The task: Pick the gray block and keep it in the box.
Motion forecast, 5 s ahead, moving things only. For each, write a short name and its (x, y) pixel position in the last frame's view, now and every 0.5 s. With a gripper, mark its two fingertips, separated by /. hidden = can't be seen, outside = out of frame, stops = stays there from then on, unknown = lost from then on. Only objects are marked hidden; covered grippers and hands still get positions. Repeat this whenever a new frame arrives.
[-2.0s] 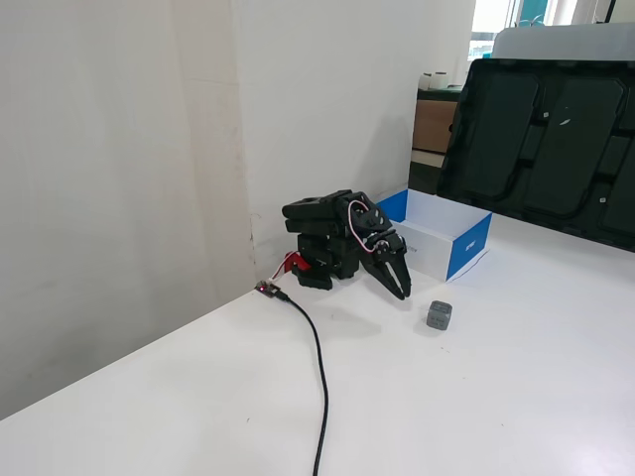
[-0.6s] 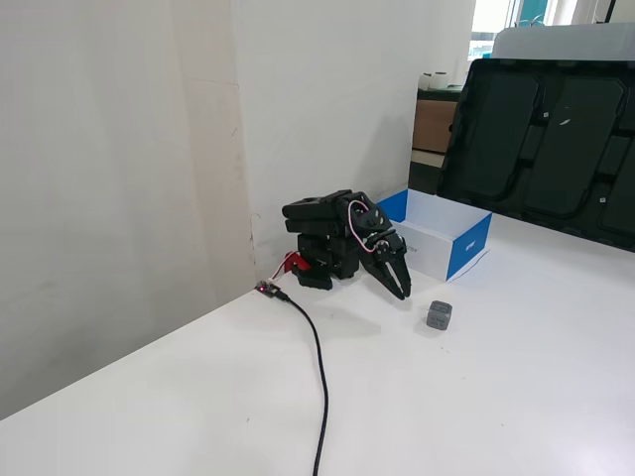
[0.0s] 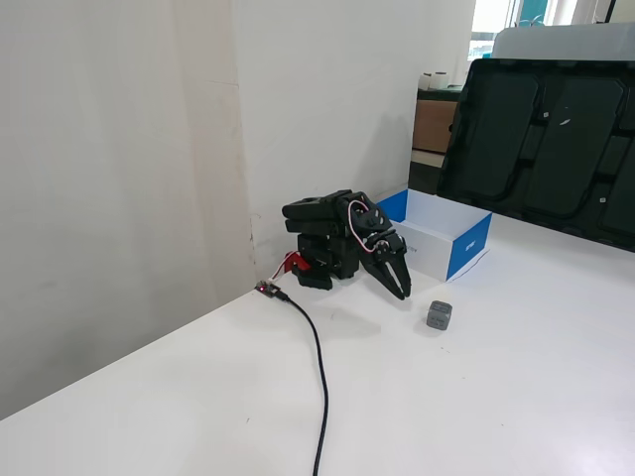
gray block: (439, 315) (439, 315) (439, 315) (439, 315) (439, 315) (439, 315) (439, 315) (439, 315) (438, 315) (445, 307) (449, 277)
black robot gripper: (403, 299)/(408, 297) (405, 298)/(410, 296) (407, 295)/(412, 292) (409, 291)/(415, 288) (412, 291)/(423, 288) (417, 296)/(437, 296) (421, 300)/(452, 303) (424, 309)/(459, 313) (427, 316)/(455, 320) (435, 312)/(460, 315) (440, 284)/(461, 284)

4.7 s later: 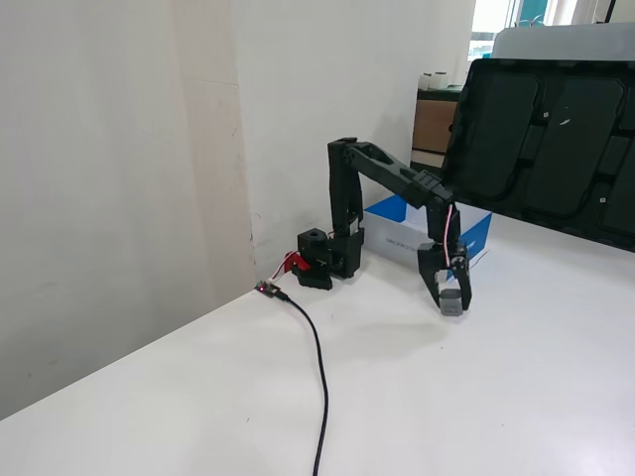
gray block: (450, 302) (448, 261) (445, 219) (443, 210) (442, 223) (440, 235) stops
black robot gripper: (440, 308)/(465, 310) (439, 268)/(459, 267) (438, 228)/(452, 223) (438, 213)/(449, 207) (440, 215)/(448, 210) (441, 217)/(447, 213) (433, 238)/(439, 235) (423, 265)/(429, 261) (413, 291)/(419, 288) (407, 299)/(412, 295) (403, 300)/(408, 297)

